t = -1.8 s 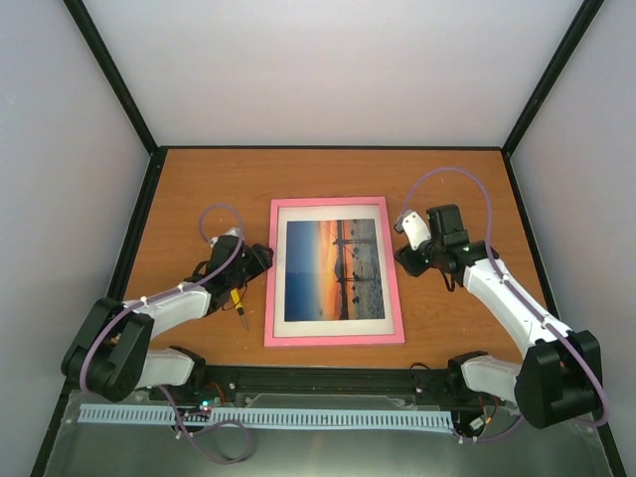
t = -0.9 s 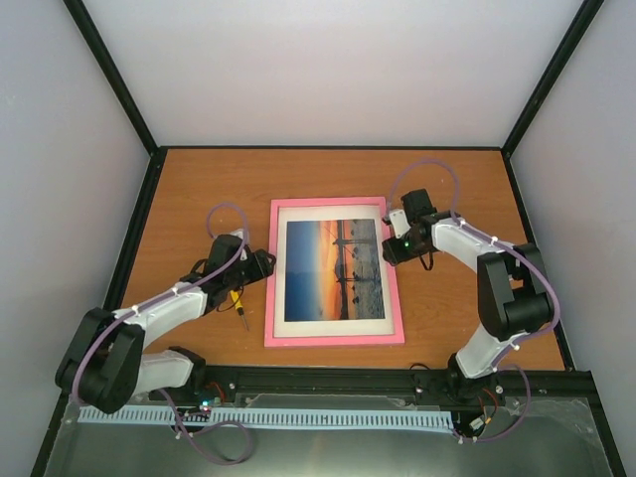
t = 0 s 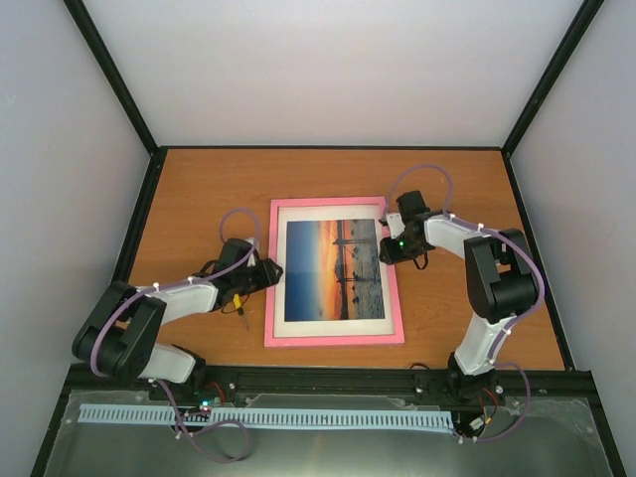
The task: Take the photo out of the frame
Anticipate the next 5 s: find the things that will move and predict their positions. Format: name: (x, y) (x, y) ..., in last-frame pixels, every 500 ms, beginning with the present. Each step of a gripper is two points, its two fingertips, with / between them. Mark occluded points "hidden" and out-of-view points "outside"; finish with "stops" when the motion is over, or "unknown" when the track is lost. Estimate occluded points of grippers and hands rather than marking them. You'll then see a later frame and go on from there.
pink picture frame: (331, 269) (342, 282) (344, 271) (389, 238) (450, 232) (463, 234) (462, 235) stops
white mat with clear sheet: (331, 269) (341, 283) stops
sunset photo: (332, 269) (341, 283) stops
robot's left gripper: (267, 277)/(282, 271) (271, 273)/(287, 268) (255, 254)/(273, 248) (242, 248)/(262, 241) (248, 252)/(268, 246) (251, 255)/(271, 249) (254, 257)/(273, 252) (255, 262)/(275, 257) (263, 284)/(279, 280) (261, 261)/(278, 255) (262, 247)/(278, 241)
robot's right gripper: (380, 259)/(392, 256) (387, 256)/(394, 256) (392, 250)/(398, 250) (434, 219)/(441, 219) (509, 212)/(517, 212) (519, 216)/(526, 215) (511, 223)/(518, 223) (504, 231)/(518, 232) (435, 231)/(448, 225) (368, 283)/(374, 274) (364, 303)/(370, 295)

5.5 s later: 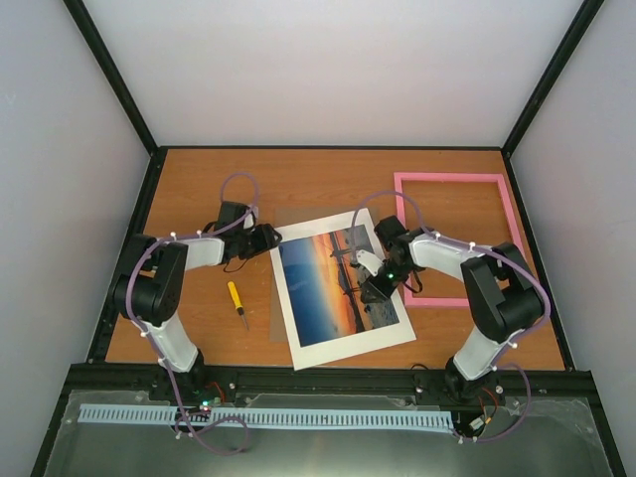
white mat with clear sheet: (336, 284) (338, 284) (339, 283) (339, 283) (339, 283) (338, 277) (326, 246) (339, 208) (384, 186) (404, 219) (395, 265)
robot's left gripper: (265, 244)/(280, 237) (272, 236)/(284, 230) (275, 238)/(286, 232) (279, 253)/(290, 248) (285, 261)/(290, 258) (287, 257)/(287, 257) (279, 223)/(279, 223) (296, 184)/(296, 184) (356, 157)/(356, 157) (356, 208)/(356, 208) (349, 229)/(349, 229)
robot's right gripper: (363, 301)/(369, 294) (360, 300)/(366, 293) (360, 299)/(365, 292) (359, 299)/(364, 292) (359, 299)/(364, 292) (370, 287)/(376, 280) (401, 256)/(412, 250) (429, 230)/(443, 227) (460, 209)/(475, 204) (448, 231)/(462, 223) (423, 249)/(435, 245)

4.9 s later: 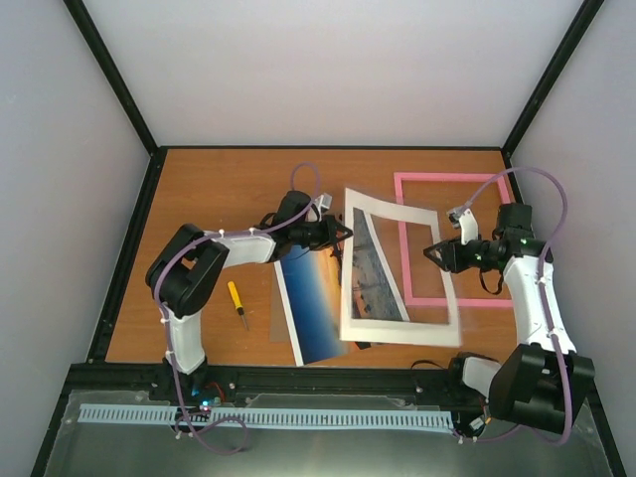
robot's left gripper: (350, 233)/(350, 233) (342, 228)/(347, 224) (302, 223)/(319, 219) (255, 247)/(272, 237) (265, 246)/(279, 237) (270, 243)/(283, 233) (273, 238)/(284, 230) (276, 235)/(285, 228) (277, 238)/(285, 233) (279, 240)/(284, 237) (283, 242)/(285, 240)
robot's right gripper: (425, 252)/(437, 248) (410, 250)/(422, 245) (408, 257)/(420, 252) (405, 259)/(416, 253) (391, 270)/(402, 264) (377, 288)/(386, 280) stops

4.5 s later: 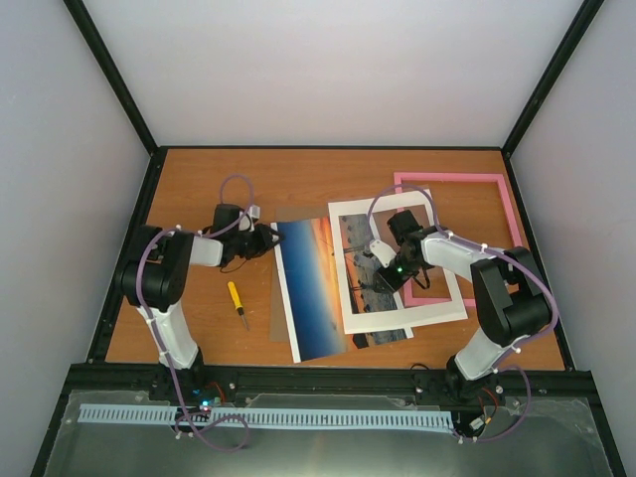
sunset photo: (339, 282) (339, 282) (337, 281) (309, 264) (261, 213) (265, 153) (349, 177) (338, 264) (335, 269) (337, 259) (338, 260)
robot's left gripper: (279, 241)/(284, 237) (283, 242)/(285, 240) (284, 239)/(284, 239) (266, 229)/(266, 229) (192, 176)/(192, 176) (251, 103)/(251, 103) (284, 129)/(284, 129) (288, 240)/(288, 240) (291, 216)/(291, 216) (293, 212)/(294, 211) (287, 215)/(296, 211)
robot's right gripper: (375, 290)/(383, 282) (375, 290)/(383, 282) (378, 281)/(388, 272) (387, 268)/(398, 258) (388, 266)/(399, 257) (427, 231)/(443, 226) (455, 208)/(478, 203) (430, 238)/(447, 233) (427, 237)/(444, 232) stops

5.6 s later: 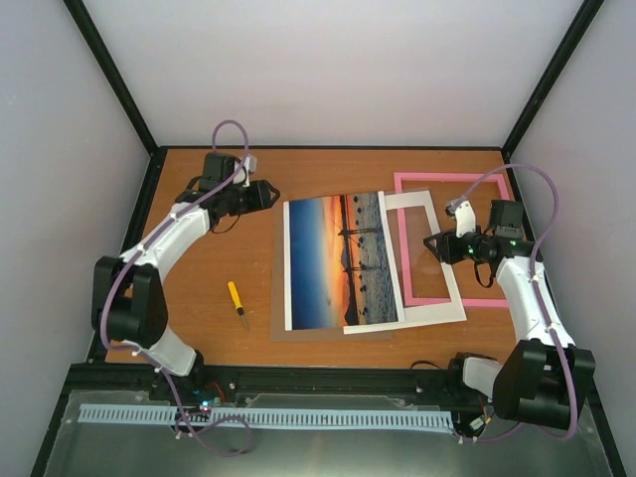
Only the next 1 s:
robot's left gripper: (263, 198)/(279, 194) (224, 189)/(255, 186) (206, 187)/(243, 181)
robot's right gripper: (425, 241)/(440, 236) (419, 221)/(434, 215) (410, 231)/(442, 220)

